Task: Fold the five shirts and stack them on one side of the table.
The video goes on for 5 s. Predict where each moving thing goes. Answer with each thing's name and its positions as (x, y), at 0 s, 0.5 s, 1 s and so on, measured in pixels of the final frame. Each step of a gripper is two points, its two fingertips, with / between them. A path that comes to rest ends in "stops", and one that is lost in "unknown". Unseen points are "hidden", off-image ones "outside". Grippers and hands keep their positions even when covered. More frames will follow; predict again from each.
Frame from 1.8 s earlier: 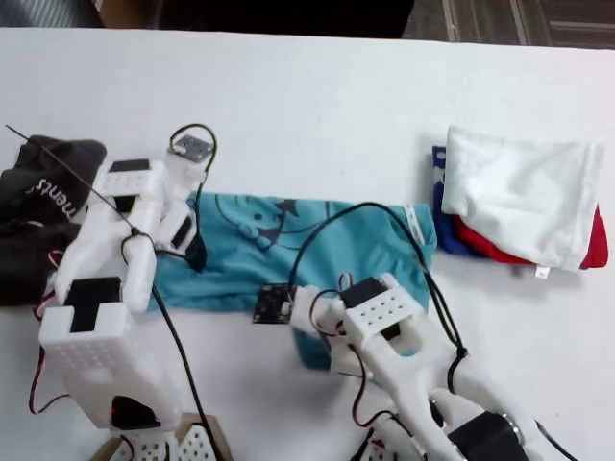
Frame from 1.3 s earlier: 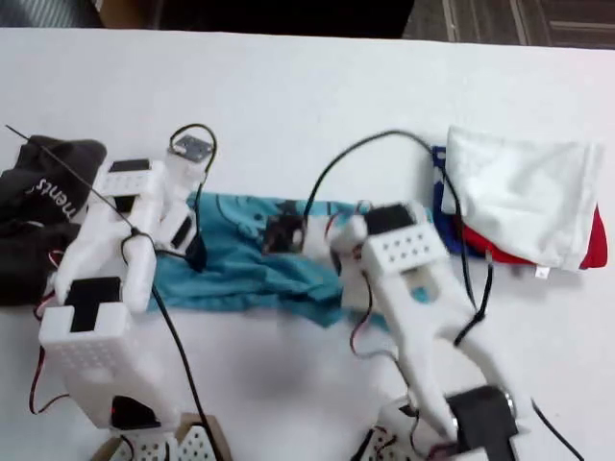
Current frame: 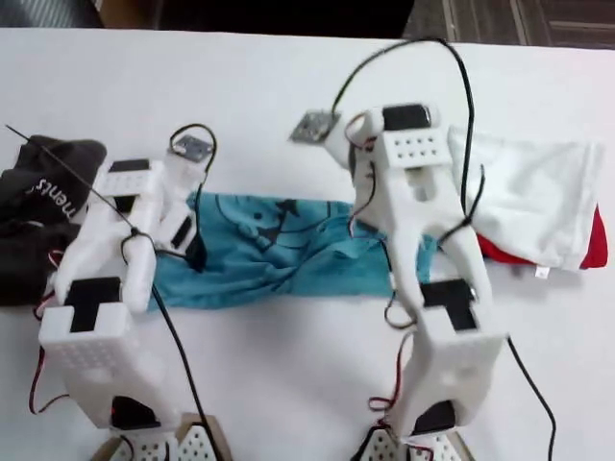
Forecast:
left gripper: (199, 270)/(179, 261) (199, 270)/(179, 261) (199, 270)/(179, 261) (199, 268)/(179, 260) (195, 271)/(171, 263) (183, 284)/(152, 277) (171, 298)/(133, 290) (164, 292)/(133, 285) (158, 281)/(136, 275) (152, 270)/(140, 265) (165, 237)/(154, 233)
right gripper: (369, 224)/(365, 231) (340, 229)/(341, 243) (319, 225)/(324, 243) (329, 206)/(332, 225) (355, 198)/(354, 216) (364, 209)/(363, 228) (373, 220)/(371, 241) (380, 223)/(377, 244) (386, 225)/(382, 246) (393, 227)/(387, 247) (418, 229)/(410, 248)

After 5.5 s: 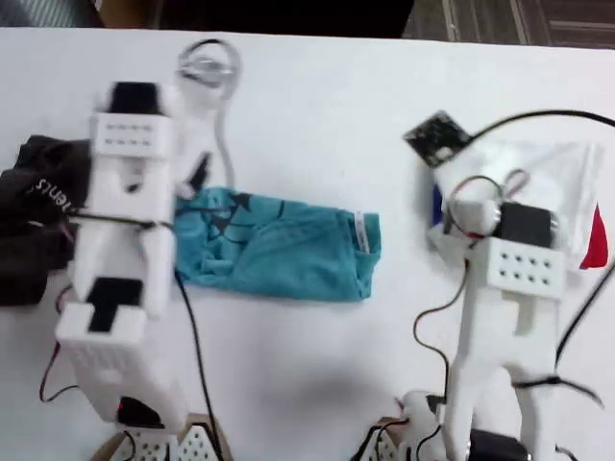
teal printed shirt: (261, 246) (284, 246) (306, 247) (315, 247) (316, 248) (319, 251) (322, 254) stops
left gripper: (183, 199)/(171, 195) (256, 222)/(245, 216) (330, 244)/(320, 237) (280, 209)/(268, 203) (189, 170)/(176, 167) (162, 185)/(149, 183) (135, 200)/(123, 199) stops
right gripper: (448, 230)/(438, 248) (463, 263)/(454, 281) (479, 295)/(470, 313) (496, 291)/(455, 312) (486, 264)/(417, 286) (435, 241)/(373, 257) (383, 217)/(329, 228) (354, 229)/(335, 246) (321, 235)/(321, 252) (330, 248)/(330, 265) (365, 267)/(362, 283)

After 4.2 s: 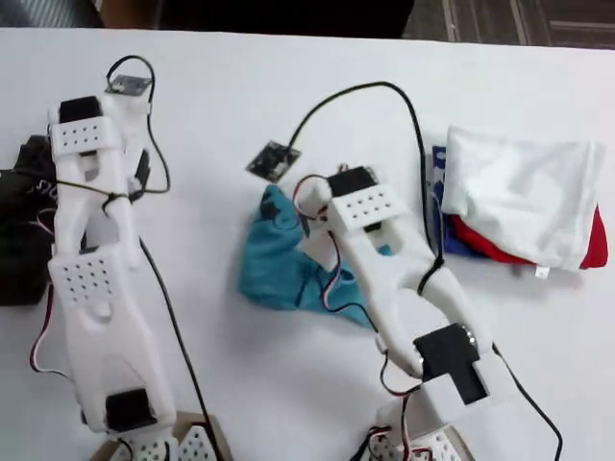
teal printed shirt: (321, 255) (321, 256) (321, 257) (321, 257) (321, 258) (322, 259) (322, 259) (325, 260) (303, 250) stops
left gripper: (135, 200)/(123, 199) (135, 200)/(123, 199) (135, 200)/(123, 199) (135, 200)/(123, 199) (206, 193)/(194, 189) (271, 213)/(260, 207) (272, 204)/(261, 198) (285, 221)/(275, 215) (249, 209)/(238, 204) (242, 193)/(232, 188) (209, 165)/(190, 161)
right gripper: (309, 236)/(311, 254) (344, 255)/(343, 272) (379, 275)/(375, 290) (365, 255)/(363, 273) (371, 227)/(367, 240) (397, 217)/(392, 230) (389, 303)/(386, 321) (379, 334)/(381, 352) (378, 338)/(382, 357) (429, 280)/(384, 317) (419, 235)/(364, 274)

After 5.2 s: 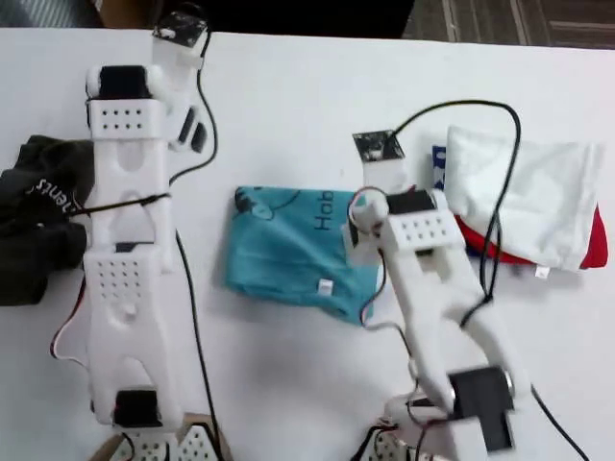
teal printed shirt: (303, 250) (303, 250) (304, 251) (305, 252) (307, 253) (307, 252) (308, 251) (341, 228) (417, 195) (498, 174) (516, 162)
left gripper: (196, 154)/(173, 150) (196, 154)/(173, 150) (196, 154)/(173, 150) (196, 154)/(173, 150) (194, 152)/(170, 148) (173, 139)/(148, 139) (124, 121)/(100, 128) (123, 125)/(99, 131) (127, 134)/(103, 138) (131, 143)/(106, 144) (132, 143)/(107, 144)
right gripper: (415, 217)/(356, 256) (403, 227)/(348, 258) (392, 236)/(341, 261) (381, 247)/(336, 263) (371, 258)/(341, 267) (360, 261)/(342, 268) (352, 262)/(342, 267) (381, 227)/(371, 233) (451, 185)/(442, 189) (537, 168)/(527, 170) (553, 160)/(544, 160)

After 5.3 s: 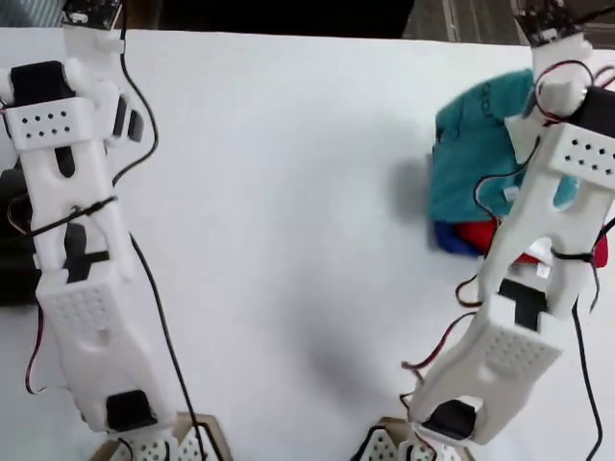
teal printed shirt: (509, 154) (506, 159) (502, 164) (525, 167) (539, 181) (542, 190) (541, 192) (541, 193) (539, 196) (536, 198) (534, 198)
left gripper: (135, 142)/(110, 143) (138, 145)/(113, 145) (142, 147)/(117, 147) (158, 147)/(134, 145) (167, 146)/(143, 144) (170, 146)/(146, 144) (170, 146)/(146, 144) (170, 146)/(146, 144) (170, 146)/(146, 144) (176, 145)/(152, 143) (178, 145)/(154, 143)
right gripper: (527, 146)/(517, 147) (536, 155)/(527, 155) (546, 164)/(536, 164) (579, 172)/(570, 170) (599, 183)/(585, 179) (562, 187)/(543, 186) (490, 185)/(469, 193) (481, 181)/(465, 188) (480, 186)/(471, 192) (468, 190)/(461, 198) (472, 184)/(458, 193)

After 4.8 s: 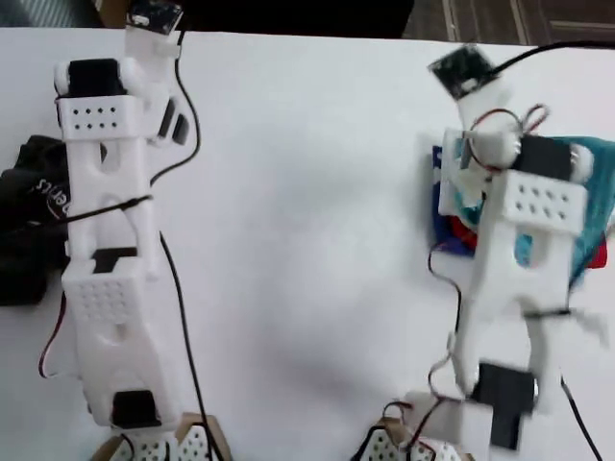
black shirt with white lettering: (40, 219) (40, 219) (40, 219) (40, 219) (40, 219) (40, 219) (53, 215) (75, 208) (140, 213) (206, 218) (206, 218)
left gripper: (178, 145)/(154, 143) (179, 145)/(155, 143) (153, 148)/(129, 148) (127, 151)/(103, 153) (72, 171)/(47, 172) outside outside (146, 163)/(135, 163) (125, 178)/(112, 176) (104, 192)/(89, 189) (102, 233)/(89, 232)
right gripper: (471, 178)/(458, 187) (475, 193)/(458, 203) (523, 198)/(506, 202) (572, 203)/(553, 201) (555, 174)/(538, 177) (460, 178)/(446, 197) (401, 202)/(390, 229) (381, 215)/(373, 242) (407, 216)/(371, 245) (434, 216)/(369, 248) (434, 216)/(368, 248)

